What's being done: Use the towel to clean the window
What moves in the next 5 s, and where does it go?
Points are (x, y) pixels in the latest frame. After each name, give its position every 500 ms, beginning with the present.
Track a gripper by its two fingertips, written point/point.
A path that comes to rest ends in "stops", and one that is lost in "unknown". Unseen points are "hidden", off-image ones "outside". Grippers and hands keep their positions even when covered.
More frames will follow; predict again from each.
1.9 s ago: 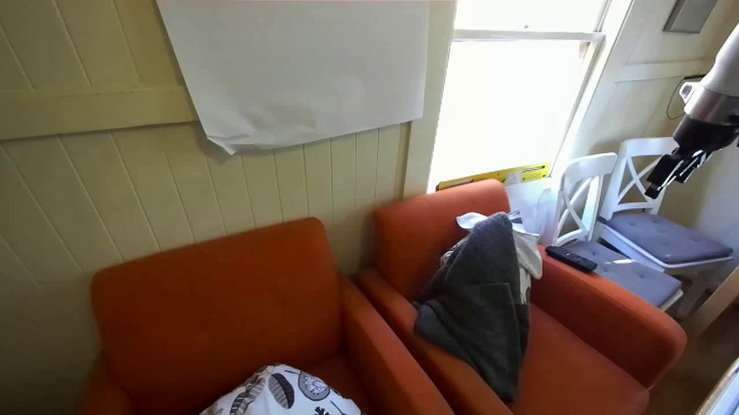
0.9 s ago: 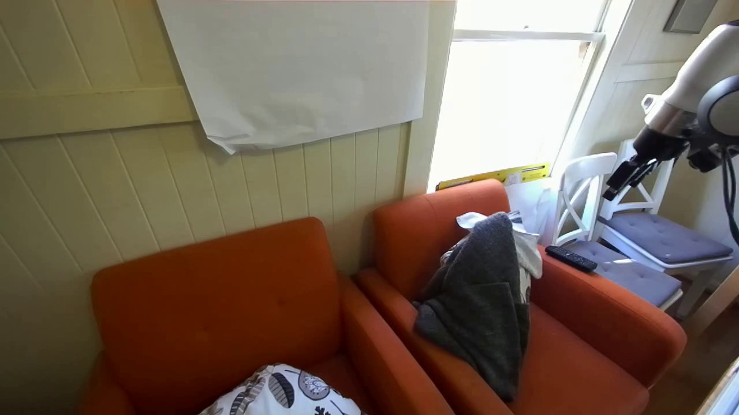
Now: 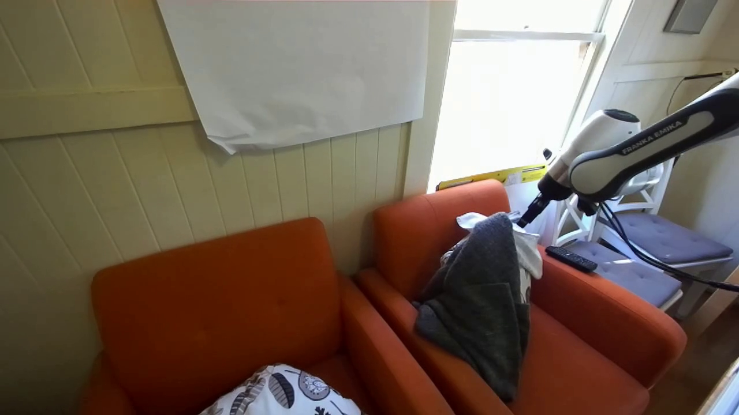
white towel: (508, 241) (508, 241) (508, 241) (509, 240) (503, 213) (496, 179) (488, 145) (491, 148) (480, 143) (469, 130) (466, 128)
gripper: (531, 211)/(520, 226) (522, 224)/(515, 240) (518, 228)/(512, 245) (514, 235)/(511, 242) (511, 235)/(511, 236) (519, 172)/(518, 173) (510, 117)/(508, 117) (508, 120)/(506, 120) (492, 110)/(491, 109) (485, 94)/(484, 93) (464, 96)/(463, 95)

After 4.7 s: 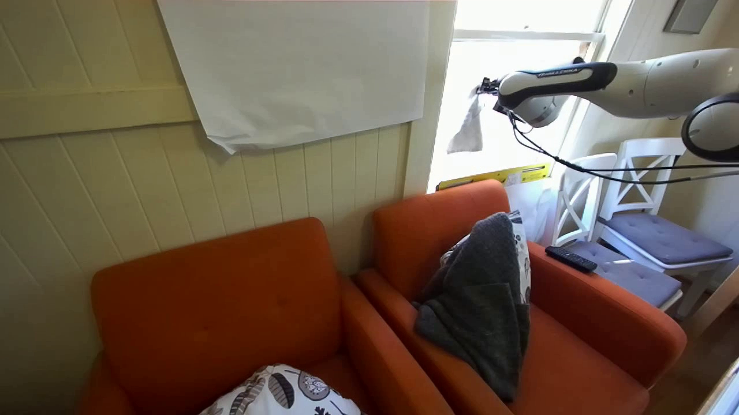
white towel: (466, 126) (466, 129) (466, 133) (465, 136) (464, 138) (464, 140) (462, 142) (459, 144) (455, 146) (470, 138) (450, 135)
gripper: (479, 92)/(478, 92) (459, 102)/(458, 101) (466, 120)/(465, 120) (473, 101)/(472, 101) (453, 93)/(452, 92) (462, 116)/(461, 116) (471, 100)/(470, 100) (450, 90)/(449, 90) (461, 112)/(459, 112) (476, 103)/(474, 103) (448, 99)/(447, 99)

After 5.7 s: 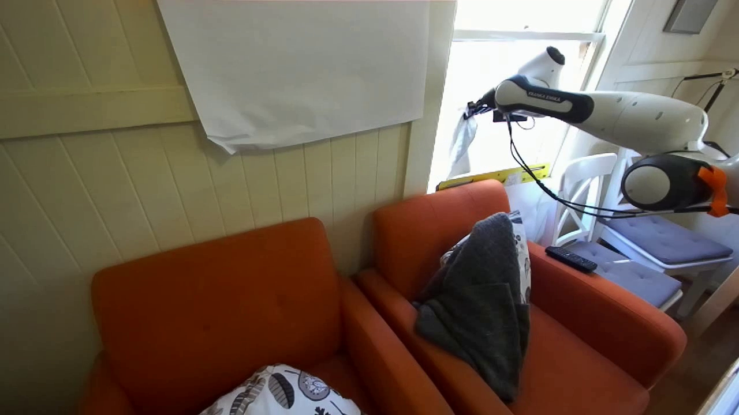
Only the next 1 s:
white towel: (461, 148) (479, 157) (494, 165)
gripper: (467, 118)/(465, 118) (492, 108)/(490, 108) (504, 141)/(502, 141)

